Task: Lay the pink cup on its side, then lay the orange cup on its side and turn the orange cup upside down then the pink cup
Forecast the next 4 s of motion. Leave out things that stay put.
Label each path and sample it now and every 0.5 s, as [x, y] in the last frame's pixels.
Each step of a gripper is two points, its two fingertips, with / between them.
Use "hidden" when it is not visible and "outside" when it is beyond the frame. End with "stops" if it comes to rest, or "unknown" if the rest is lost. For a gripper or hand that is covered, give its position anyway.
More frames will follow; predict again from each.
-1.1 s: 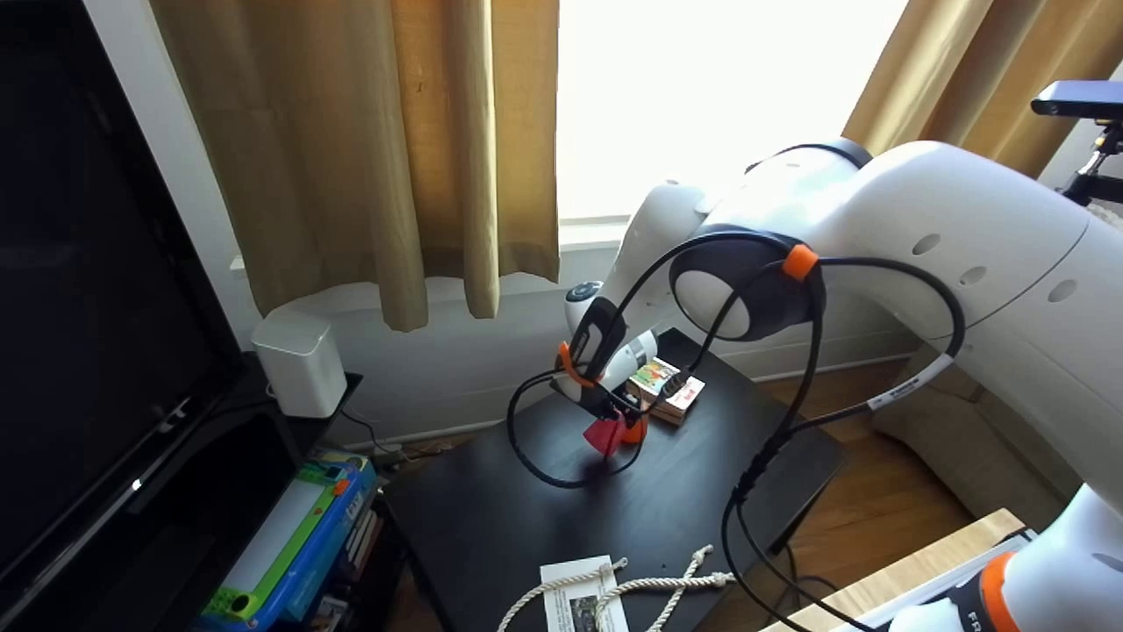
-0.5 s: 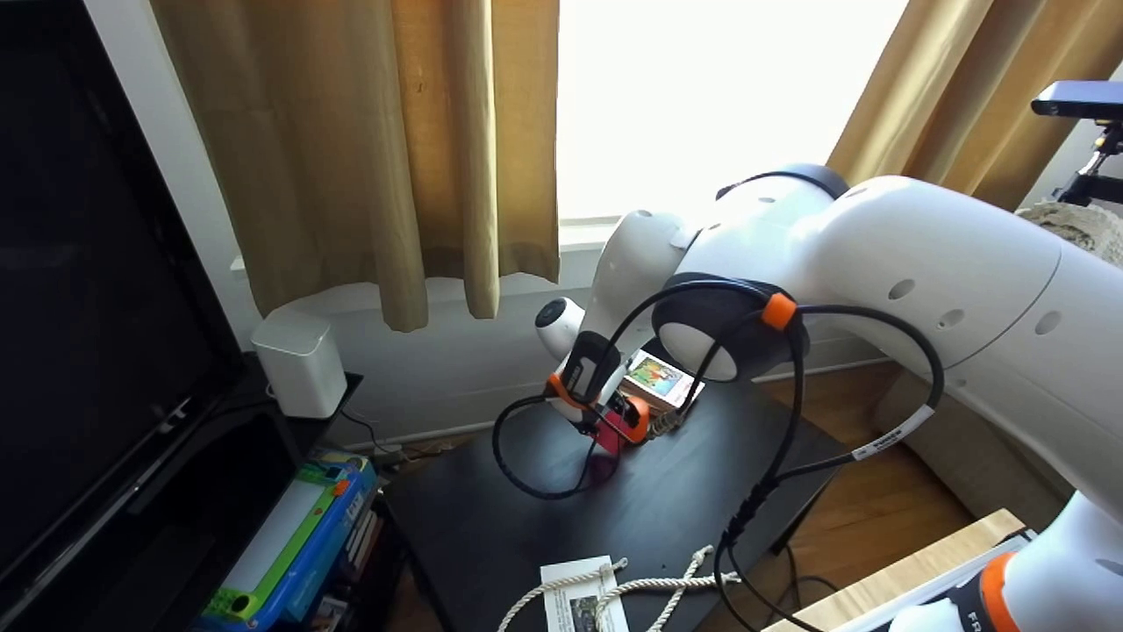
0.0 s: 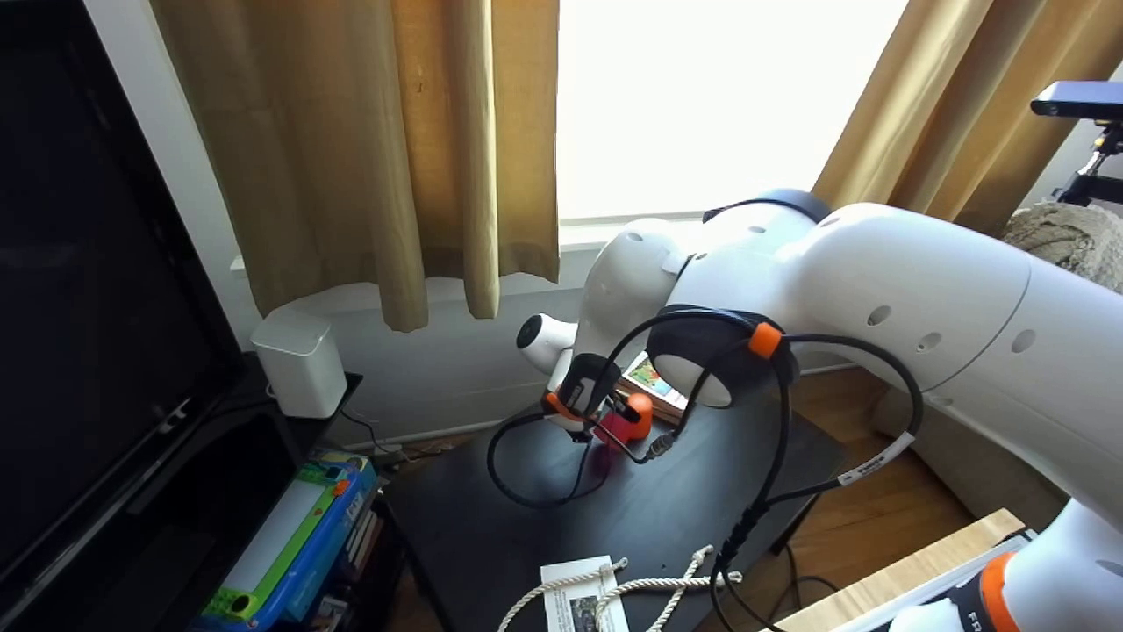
gripper: [637, 417]/[621, 403] [636, 415]/[621, 401] [634, 408]/[618, 393] [639, 406]/[615, 386] [631, 403]/[605, 386] [633, 378]/[601, 366] [660, 364]/[621, 360] [686, 374]/[643, 378] [698, 376]/[655, 382]

